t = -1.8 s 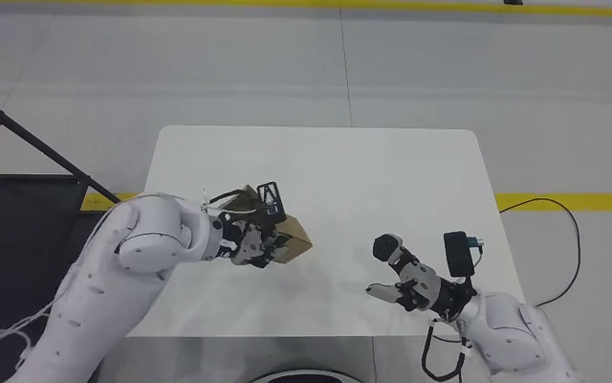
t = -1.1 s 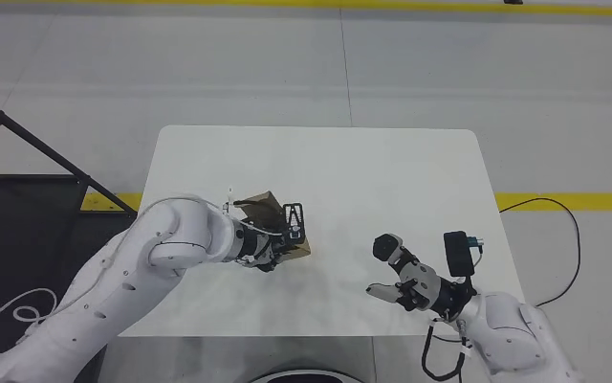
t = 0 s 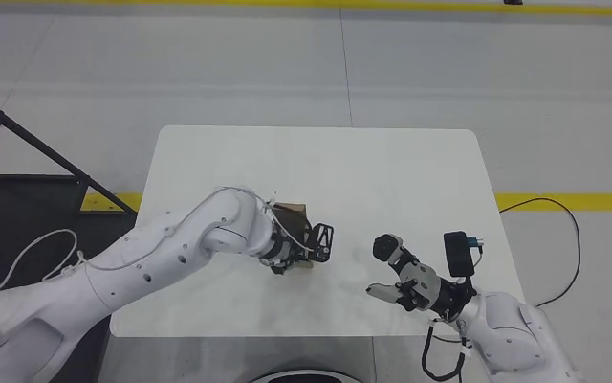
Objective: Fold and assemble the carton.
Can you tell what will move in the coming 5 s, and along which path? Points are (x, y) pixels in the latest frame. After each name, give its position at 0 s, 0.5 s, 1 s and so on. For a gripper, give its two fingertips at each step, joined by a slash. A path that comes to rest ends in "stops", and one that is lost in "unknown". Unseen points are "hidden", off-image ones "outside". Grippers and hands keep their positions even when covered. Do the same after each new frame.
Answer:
robot's left gripper: (299, 263)/(298, 263) (299, 258)/(299, 259) (303, 253)/(300, 265) (308, 238)/(298, 283) (306, 219)/(297, 290) (280, 225)/(280, 300) (267, 206)/(276, 276) (239, 200)/(257, 258) (240, 199)/(258, 255) (264, 202)/(274, 257) (276, 212)/(281, 269)
robot's right gripper: (369, 292)/(377, 238) (369, 292)/(377, 238) (369, 292)/(377, 238) (369, 292)/(377, 238) (369, 292)/(377, 238) (363, 293)/(374, 238) (350, 285)/(374, 234) (336, 271)/(373, 225) (318, 291)/(354, 238) (302, 288)/(338, 241) (301, 285)/(337, 239)

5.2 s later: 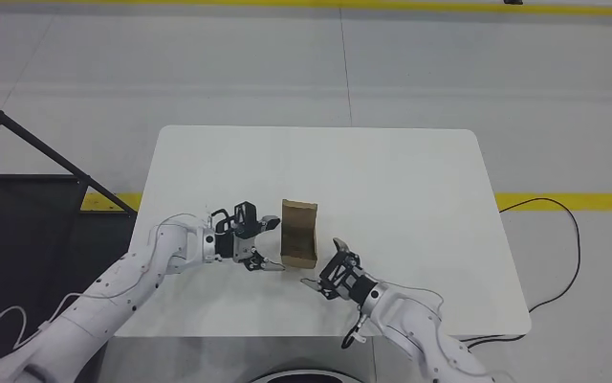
brown cardboard carton: (299, 234) (300, 235) (303, 237) (303, 240) (303, 242) (303, 244) (303, 245) (302, 246) (301, 247) (301, 248) (302, 252)
robot's left gripper: (277, 216)/(283, 272) (280, 219)/(286, 274) (284, 221)/(287, 277) (286, 222)/(288, 278) (288, 222)/(288, 278) (288, 222)/(289, 279) (289, 223)/(291, 277) (294, 230)/(295, 274) stops
robot's right gripper: (301, 284)/(337, 239) (302, 280)/(335, 232) (308, 277)/(332, 225) (305, 276)/(328, 224) (303, 272)/(321, 229) (302, 274)/(321, 228) (302, 276)/(321, 228) (301, 273)/(318, 230) (300, 273)/(318, 229) (305, 282)/(326, 228) (310, 295)/(326, 237)

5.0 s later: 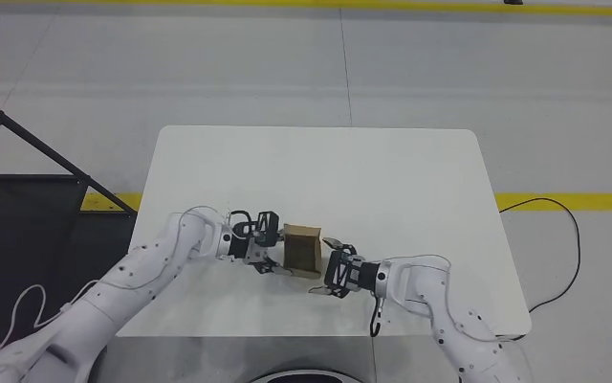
robot's left gripper: (296, 233)/(292, 276) (296, 241)/(286, 285) (297, 241)/(283, 288) (298, 241)/(283, 289) (299, 242)/(284, 290) (299, 243)/(284, 291) (298, 238)/(281, 293) (297, 235)/(280, 292) (290, 225)/(276, 283) (280, 211)/(272, 271) (268, 211)/(264, 272)
robot's right gripper: (310, 295)/(326, 237) (312, 295)/(326, 237) (310, 295)/(323, 237) (307, 287)/(318, 241) (307, 287)/(319, 239) (307, 282)/(320, 237) (309, 288)/(326, 232) (312, 290)/(330, 233) (316, 292)/(333, 234) (318, 287)/(340, 230) (318, 293)/(342, 232)

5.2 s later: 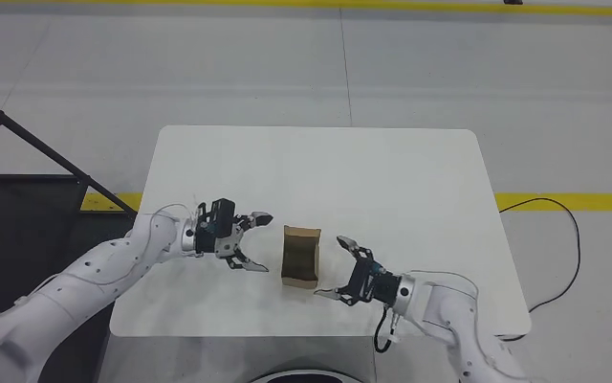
robot's left gripper: (270, 212)/(266, 274) (271, 210)/(272, 270) (278, 208)/(281, 268) (282, 209)/(285, 267) (287, 210)/(290, 267) (292, 214)/(293, 270) (294, 216)/(295, 271) stops
robot's right gripper: (315, 297)/(339, 235) (307, 313)/(326, 247) (302, 315)/(319, 250) (297, 317)/(313, 251) (294, 320)/(309, 253) (291, 319)/(305, 253) (289, 320)/(302, 254) stops

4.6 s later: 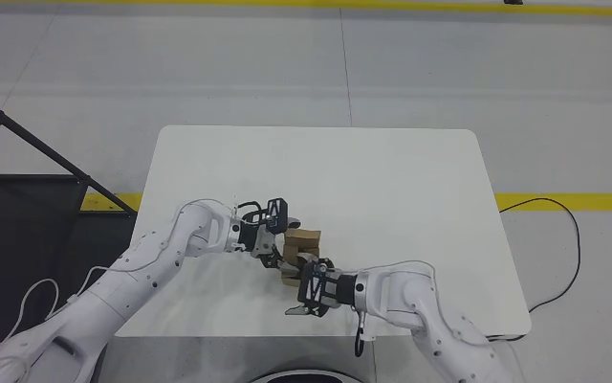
robot's left gripper: (297, 221)/(297, 275) (298, 218)/(297, 274) (297, 214)/(297, 273) (272, 197)/(276, 257) (268, 198)/(272, 260) (269, 199)/(273, 261) (272, 201)/(275, 263) (279, 206)/(280, 270) (291, 215)/(286, 280) (295, 219)/(288, 285) (297, 225)/(287, 291)
robot's right gripper: (287, 317)/(301, 253) (288, 316)/(302, 250) (291, 319)/(305, 252) (288, 313)/(303, 250) (286, 313)/(302, 250) (288, 316)/(302, 254) (284, 317)/(299, 253) (293, 320)/(312, 252) (313, 314)/(334, 255) (311, 309)/(332, 250) (311, 278)/(334, 241)

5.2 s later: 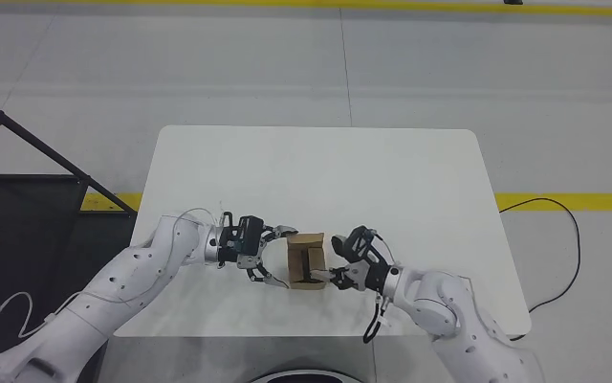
brown cardboard carton: (307, 261) (308, 261) (308, 265) (308, 269) (310, 271) (312, 273) stops
robot's left gripper: (296, 226)/(285, 292) (297, 227)/(285, 293) (299, 232)/(286, 298) (300, 235)/(285, 302) (304, 244)/(288, 311) (307, 247)/(290, 314) (309, 248)/(293, 315) stops
robot's right gripper: (310, 277)/(335, 239) (311, 265)/(325, 245) (313, 260)/(321, 249) (315, 258)/(320, 251) (314, 258)/(321, 248) (315, 257)/(326, 243) (328, 260)/(341, 241) (329, 268)/(344, 244) (326, 274)/(358, 236) (326, 287)/(368, 235) (321, 283)/(354, 238)

